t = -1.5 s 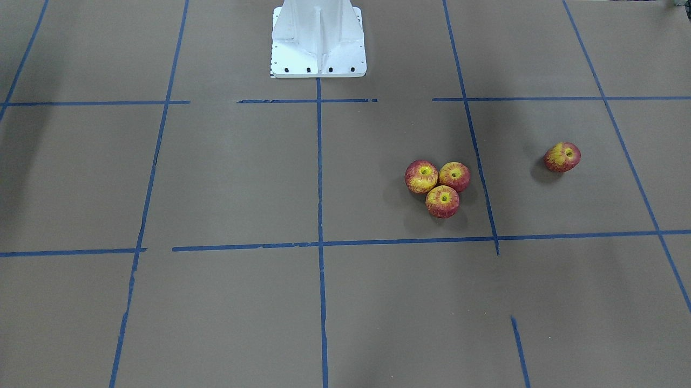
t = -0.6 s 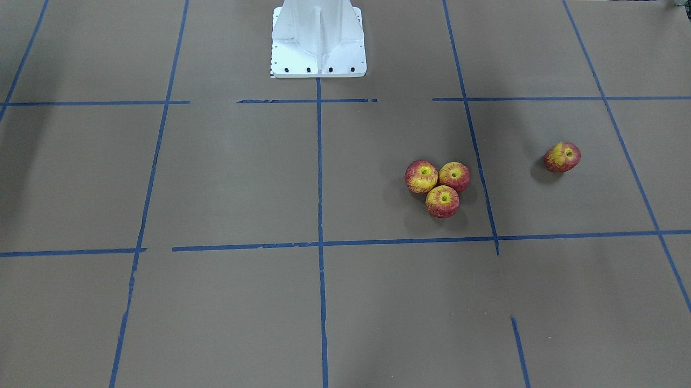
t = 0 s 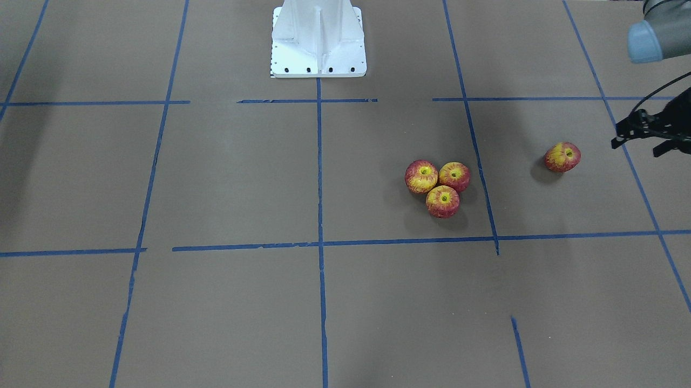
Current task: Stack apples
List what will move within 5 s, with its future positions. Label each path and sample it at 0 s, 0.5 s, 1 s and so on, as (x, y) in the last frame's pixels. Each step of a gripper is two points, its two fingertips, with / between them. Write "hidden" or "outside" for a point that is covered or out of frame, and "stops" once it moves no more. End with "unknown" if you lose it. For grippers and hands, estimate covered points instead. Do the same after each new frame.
red-yellow apple: (563, 157) (563, 157) (563, 157) (562, 157) (561, 158) (560, 158) (548, 158) (528, 160) (498, 163) (468, 167) (451, 169)
robot's left gripper: (654, 153)/(614, 146) (591, 147)/(557, 141) (586, 150)/(552, 146) (584, 152)/(551, 150) (579, 155)/(545, 152) (574, 162)/(541, 159) (564, 161)/(538, 158) (532, 169)/(505, 166) (480, 172)/(452, 171) (462, 173)/(433, 173) (458, 174)/(429, 174)

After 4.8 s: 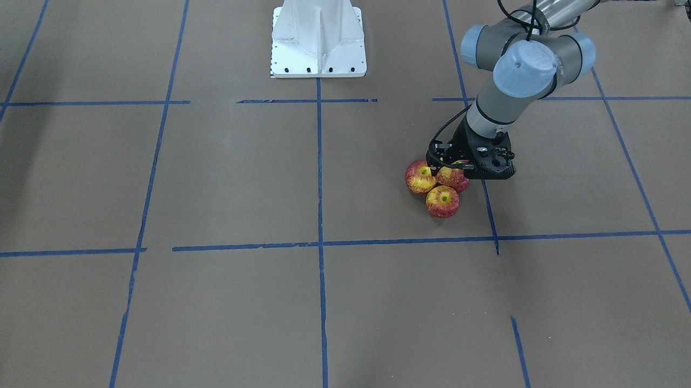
robot's left gripper: (462, 175)/(433, 175) (457, 174)/(428, 174) (455, 175)/(426, 174) (456, 176)/(428, 176) (460, 177)/(427, 176) (464, 174)/(427, 173) (484, 161)/(444, 160) (545, 151)/(503, 147) (623, 138)/(580, 130) (682, 124)/(643, 112) outside/(676, 102)

